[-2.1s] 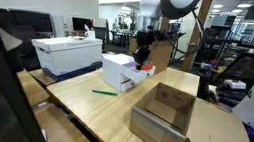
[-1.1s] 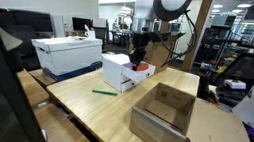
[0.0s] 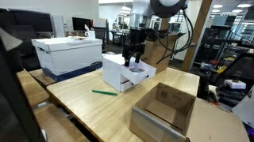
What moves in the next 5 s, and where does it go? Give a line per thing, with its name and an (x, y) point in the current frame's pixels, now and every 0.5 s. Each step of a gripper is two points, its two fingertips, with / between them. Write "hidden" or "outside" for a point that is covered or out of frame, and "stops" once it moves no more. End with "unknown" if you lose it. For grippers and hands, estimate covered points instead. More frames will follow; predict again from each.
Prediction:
gripper: (136, 63)/(127, 66) (131, 62)/(121, 65) (124, 66)/(115, 71) (114, 75)/(107, 82) (109, 79)/(103, 89) (104, 84)/(98, 94) (101, 87)/(94, 98) stops

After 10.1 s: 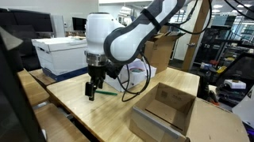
gripper: (100, 89)/(92, 100) (100, 89)/(92, 100) (98, 91)/(90, 102) (98, 91)/(90, 102) (98, 93)/(89, 105) (96, 93)/(88, 105) (97, 91)/(88, 103) (98, 90)/(88, 102) (99, 89)/(88, 100) (101, 89)/(90, 101) (103, 87)/(92, 98)

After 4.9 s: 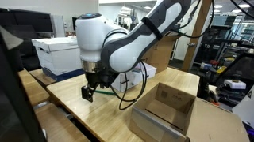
small white drawer unit: (126, 73) (130, 71) (133, 69) (136, 68) stops
gripper: (102, 88)/(91, 100) (109, 74)/(100, 82) (111, 64)/(105, 70) (100, 67)/(93, 73) (100, 73)/(95, 79) (100, 79)/(96, 86) (100, 84)/(96, 92) (102, 86)/(98, 94) (103, 88)/(99, 95) (100, 91)/(99, 94) (99, 93)/(98, 94)

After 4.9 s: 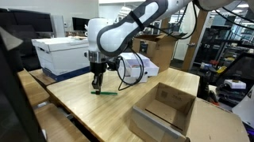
green pen: (104, 93) (103, 90) (102, 84) (101, 75) (102, 66) (104, 55) (107, 50) (114, 51) (121, 52) (128, 54) (135, 56)
gripper: (99, 93)/(98, 94) (98, 92)/(98, 93) (97, 83)/(96, 84) (95, 74)/(95, 75) (97, 65)/(97, 66) (99, 55)/(98, 56) (103, 49)/(102, 50) (109, 49)/(108, 49) (117, 49)/(117, 49) (125, 50)/(125, 51) (130, 55)/(130, 55)

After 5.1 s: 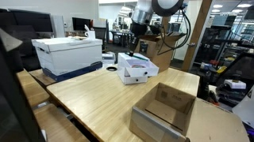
green pen: (137, 57) (138, 58) (139, 59) (141, 62) (141, 65) stops
gripper: (131, 55)/(131, 56) (133, 57)/(132, 58) (134, 58)/(134, 59) (136, 61)/(136, 62) (136, 61)/(136, 65) (137, 60)/(136, 66) (139, 58)/(135, 64) (144, 60)/(137, 66) (147, 62)/(138, 67) (152, 65)/(141, 71) (152, 67)/(141, 73)

